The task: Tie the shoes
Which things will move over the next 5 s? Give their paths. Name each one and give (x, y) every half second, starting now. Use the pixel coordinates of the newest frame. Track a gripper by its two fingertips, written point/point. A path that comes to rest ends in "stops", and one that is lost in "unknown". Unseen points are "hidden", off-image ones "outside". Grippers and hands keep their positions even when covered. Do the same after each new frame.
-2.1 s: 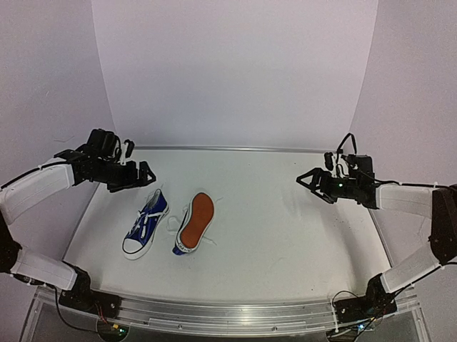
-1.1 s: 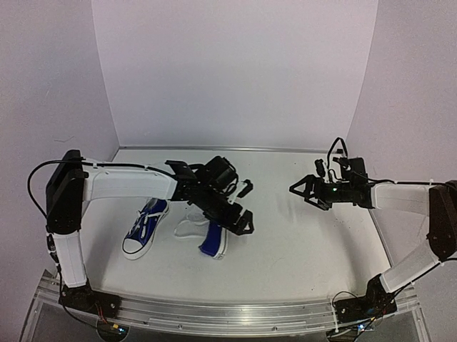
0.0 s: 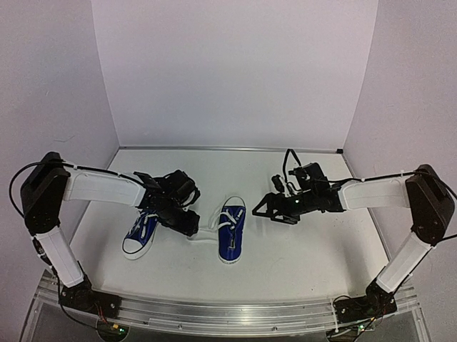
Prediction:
white shoelace: (211, 227) (211, 226) (212, 221) (207, 221) (206, 221) (206, 221) (208, 219) (211, 216) (214, 215) (216, 215) (220, 218)
left gripper: (196, 233)/(191, 237) (190, 234)/(186, 236) (188, 218)/(184, 221) (184, 217)/(180, 220) (208, 212)/(203, 214) (215, 210)/(211, 211) (212, 192)/(210, 193) (223, 171)/(222, 173) (241, 173)/(240, 176) (246, 175)/(244, 178) (234, 202)/(231, 206)
right gripper: (252, 212)/(253, 214) (252, 209)/(252, 212) (251, 200)/(251, 204) (252, 201)/(252, 204) (253, 205)/(253, 208) (249, 208)/(250, 212) (238, 204)/(240, 208) (237, 185)/(240, 191) (249, 166)/(256, 176) (248, 166)/(252, 176) (259, 176)/(259, 178)

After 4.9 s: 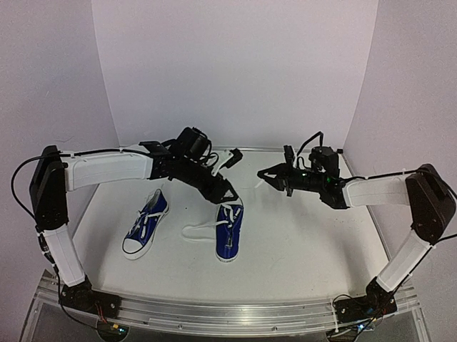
blue canvas sneaker: (229, 228) (229, 228) (229, 228) (229, 228) (228, 228) (228, 228) (230, 227) (235, 225) (239, 222) stops
white shoelace: (219, 217) (228, 220) (230, 221) (232, 220) (233, 220) (234, 220) (236, 219) (240, 218) (243, 215) (242, 207) (231, 204)
left gripper: (238, 196)/(235, 200) (206, 239)/(202, 244) (206, 244)/(202, 247) (200, 234)/(197, 237) (203, 238)/(199, 240) (208, 243)/(204, 246) (215, 238)/(210, 241) (223, 233)/(218, 237) (227, 229)/(224, 232) (203, 190)/(201, 193) (191, 186)/(189, 189)
right gripper: (257, 173)/(258, 175) (268, 193)/(269, 196) (272, 201)/(273, 203) (277, 202)/(277, 204) (279, 201)/(280, 204) (282, 199)/(283, 202) (286, 199)/(286, 202) (289, 200)/(290, 203) (293, 199)/(293, 202) (298, 177)/(298, 180) (252, 152)/(252, 155)

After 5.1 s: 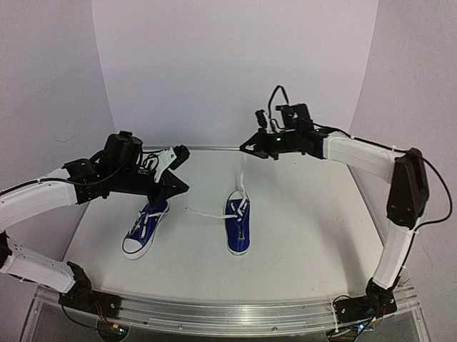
white shoelace: (228, 204) (210, 216) (204, 224) (205, 226) (205, 227) (205, 226) (206, 223) (210, 219) (213, 216) stops
left gripper: (189, 187)/(188, 190) (190, 196)/(189, 198) (194, 211)/(193, 213) (198, 228)/(197, 230) (201, 231)/(199, 233) (200, 228)/(198, 231) (203, 220)/(201, 222) (214, 211)/(212, 213) (223, 205)/(221, 207) stops
right gripper: (240, 147)/(240, 150) (196, 177)/(198, 180) (209, 182)/(210, 186) (220, 199)/(223, 202) (219, 216)/(222, 220) (221, 218)/(224, 221) (225, 217)/(228, 219) (228, 211)/(232, 213) (232, 205)/(236, 208) stops

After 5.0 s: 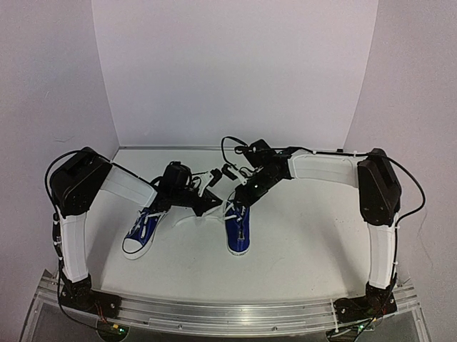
left gripper: (223, 202)/(221, 204) (224, 204)/(222, 206) (225, 205)/(223, 208) (229, 209)/(227, 212) (232, 212)/(231, 214) (233, 212)/(231, 214) (233, 212)/(231, 214) (233, 212)/(231, 214) (231, 211)/(228, 220) (204, 208)/(200, 212) (197, 217)/(193, 221)
right gripper: (232, 202)/(236, 206) (230, 202)/(234, 206) (229, 203)/(232, 207) (229, 204)/(232, 207) (235, 201)/(238, 204) (241, 197)/(243, 201) (234, 209)/(238, 213) (232, 212)/(236, 215) (233, 212)/(236, 215) (243, 209)/(245, 212) (247, 209)/(248, 212)

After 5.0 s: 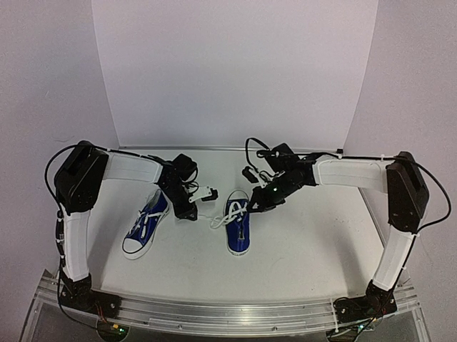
white shoelace: (222, 216) (232, 208) (238, 207) (243, 212) (242, 217) (240, 222) stops
left gripper: (197, 217)/(193, 221) (193, 198)/(191, 201) (171, 197)/(168, 199) (160, 205)/(157, 208) (163, 213)/(159, 216) (169, 219)/(163, 224) (183, 193)/(171, 207) (211, 212)/(195, 220) (216, 226)/(204, 230) (219, 222)/(216, 225) (226, 212)/(224, 214)
right gripper: (247, 209)/(248, 212) (274, 197)/(276, 200) (309, 208)/(311, 211) (330, 218)/(330, 220) (329, 221)/(329, 224) (323, 222)/(323, 226) (310, 202)/(315, 212) (297, 190)/(308, 202) (291, 193)/(303, 204) (289, 193)/(302, 204) (283, 199)/(285, 203)

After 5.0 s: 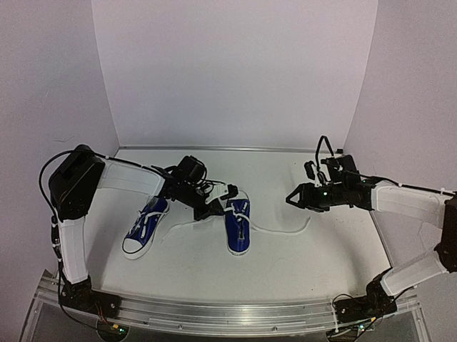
left gripper: (225, 212)/(223, 214) (240, 207)/(238, 209) (240, 208)/(238, 210) (240, 208)/(238, 210) (236, 209)/(232, 214) (234, 211)/(232, 213) (235, 210)/(233, 212) (237, 209)/(234, 212) (238, 209)/(234, 214) (242, 209)/(239, 213) (243, 209)/(241, 212)
right gripper: (286, 199)/(288, 202) (249, 202)/(251, 205) (240, 203)/(242, 206) (238, 203)/(240, 206) (238, 204)/(240, 206) (235, 203)/(238, 207) (234, 204)/(237, 207) (236, 204)/(239, 207) (238, 204)/(240, 207) (242, 202)/(244, 205) (247, 200)/(248, 203)

